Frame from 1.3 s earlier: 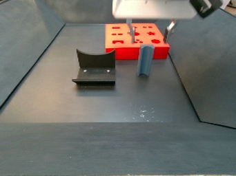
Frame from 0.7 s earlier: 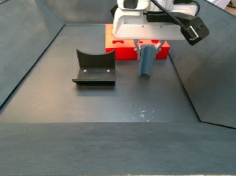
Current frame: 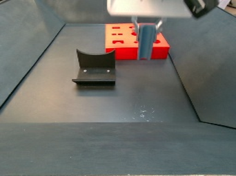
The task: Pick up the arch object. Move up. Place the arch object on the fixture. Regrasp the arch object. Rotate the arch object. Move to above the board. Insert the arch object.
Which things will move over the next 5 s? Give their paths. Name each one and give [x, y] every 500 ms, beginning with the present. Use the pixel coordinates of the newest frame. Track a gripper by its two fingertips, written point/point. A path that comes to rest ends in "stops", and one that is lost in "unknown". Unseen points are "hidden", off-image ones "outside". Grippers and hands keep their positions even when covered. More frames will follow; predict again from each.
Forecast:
blue arch-shaped peg: [146, 42] [147, 21] [148, 1] hidden hidden hidden hidden hidden [122, 6] [119, 20] [118, 25]
gripper: [139, 41]/[152, 42] [139, 18]/[153, 18] outside outside outside outside outside outside outside [113, 20]/[123, 19] [111, 26]/[122, 25]

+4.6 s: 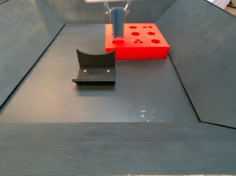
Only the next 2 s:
blue arch-shaped peg: [118, 23] [118, 25] [118, 27] [118, 31] [121, 39]
gripper: [112, 23]/[122, 22] [112, 27]/[122, 26] [111, 27]/[122, 26] [113, 29]/[123, 28] [116, 38]/[125, 38]

